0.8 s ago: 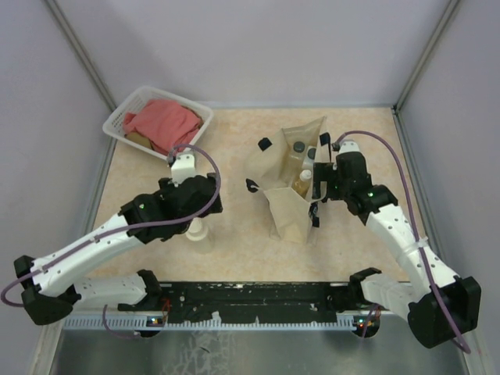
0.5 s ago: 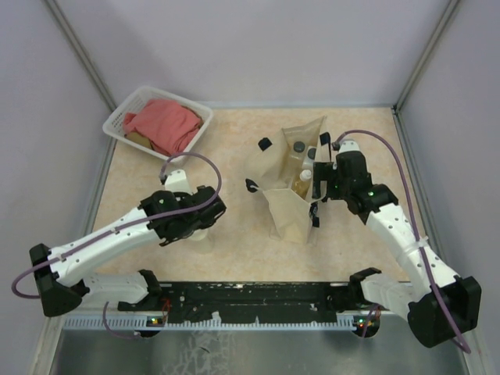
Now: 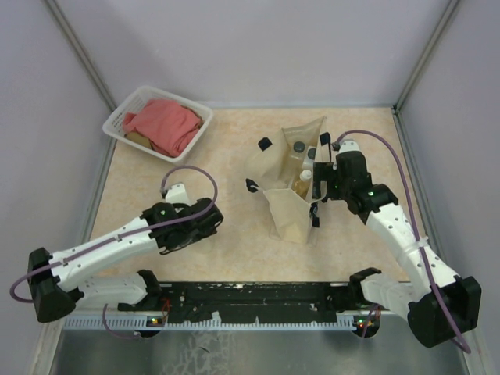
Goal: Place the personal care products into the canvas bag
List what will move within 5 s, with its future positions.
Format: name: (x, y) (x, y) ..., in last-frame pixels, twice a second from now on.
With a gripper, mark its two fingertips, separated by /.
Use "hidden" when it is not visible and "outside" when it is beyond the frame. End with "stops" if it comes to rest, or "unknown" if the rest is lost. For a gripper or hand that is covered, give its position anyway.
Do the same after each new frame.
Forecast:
cream lotion bottle: (200, 236) (200, 236) (200, 236) (214, 230) (243, 188) (267, 158) (280, 170) (291, 182) hidden hidden hidden
robot's left gripper: (180, 238)/(207, 227) (185, 233)/(211, 223) (191, 233)/(211, 227) (197, 233)/(217, 229) (233, 170)/(251, 175) (258, 139)/(276, 148) (269, 152)/(285, 163) (289, 171)/(302, 185) (282, 174)/(296, 188) (283, 176)/(297, 189) (287, 179)/(304, 193)

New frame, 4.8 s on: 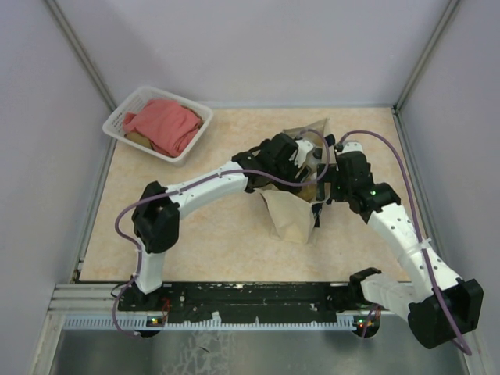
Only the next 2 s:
robot's left gripper: (285, 177)/(300, 190) (294, 163)/(314, 180) (238, 136)/(267, 150) (189, 143)/(217, 146) (183, 143)/(209, 142)
robot's right gripper: (321, 190)/(351, 189) (319, 190)/(349, 189) (320, 169)/(351, 167) (353, 154)/(387, 156) (364, 164)/(395, 173)

